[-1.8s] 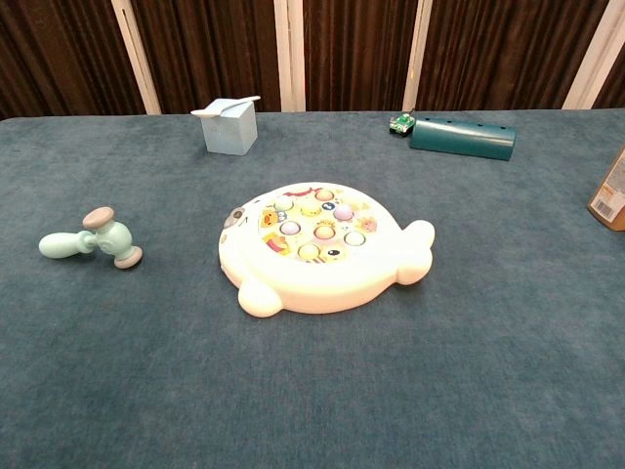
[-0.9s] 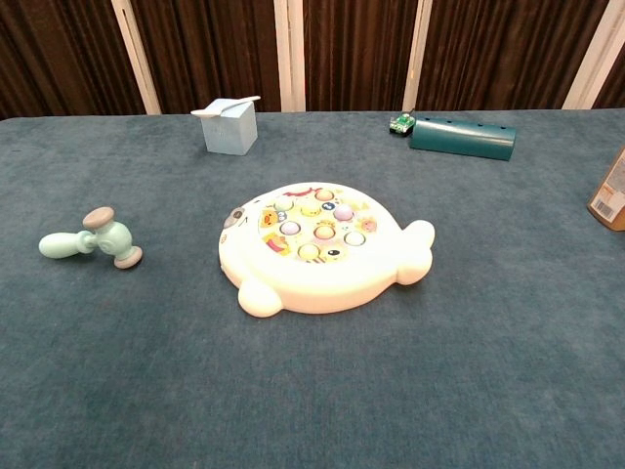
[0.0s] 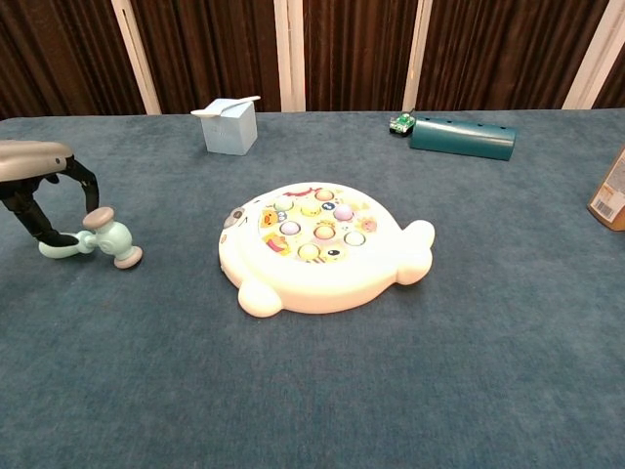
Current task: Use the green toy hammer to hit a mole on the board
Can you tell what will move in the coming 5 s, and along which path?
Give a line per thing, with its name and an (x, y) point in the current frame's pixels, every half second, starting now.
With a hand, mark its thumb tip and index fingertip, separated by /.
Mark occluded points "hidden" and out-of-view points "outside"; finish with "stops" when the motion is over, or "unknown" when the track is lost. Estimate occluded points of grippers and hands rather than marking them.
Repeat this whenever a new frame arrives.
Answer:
green toy hammer: (96, 240) (96, 240) (96, 240) (96, 239) (101, 227) (112, 201) (138, 172) (196, 131) (240, 141) (255, 158) (255, 169)
left robot hand: (77, 241)/(92, 213) (96, 244)/(108, 214) (97, 246)/(111, 219) (99, 247)/(113, 221) (103, 235)/(116, 208) (115, 210)/(125, 185) (143, 180)/(151, 154) (201, 139)/(210, 111) (248, 148)/(257, 121) (263, 165)/(274, 139) (261, 177)/(272, 151)

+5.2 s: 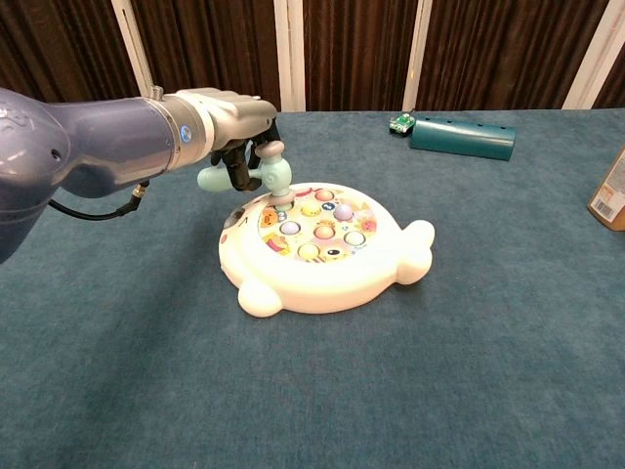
green toy hammer: (254, 175) (274, 153) (282, 167) (282, 176) (280, 161) (179, 159) (95, 192) (86, 225) (89, 243) (88, 248) (90, 243)
left robot hand: (260, 183)/(270, 157) (282, 161)/(294, 135) (290, 175)/(302, 149) (289, 184)/(303, 158) (288, 168)/(302, 141) (187, 168)/(201, 139) (103, 200)/(115, 172) (94, 233)/(105, 205) (96, 251)/(107, 224) (94, 257)/(106, 229) (92, 249)/(105, 219)

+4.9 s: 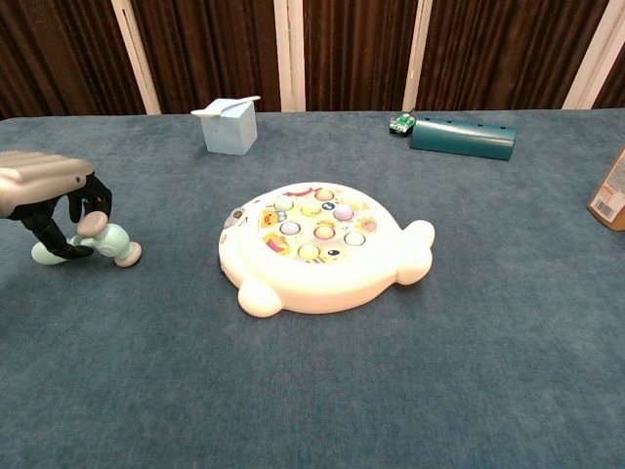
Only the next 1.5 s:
left robot hand: (93, 251)/(106, 221) (91, 241)/(103, 214) (86, 235)/(99, 210) (72, 226)/(83, 206)

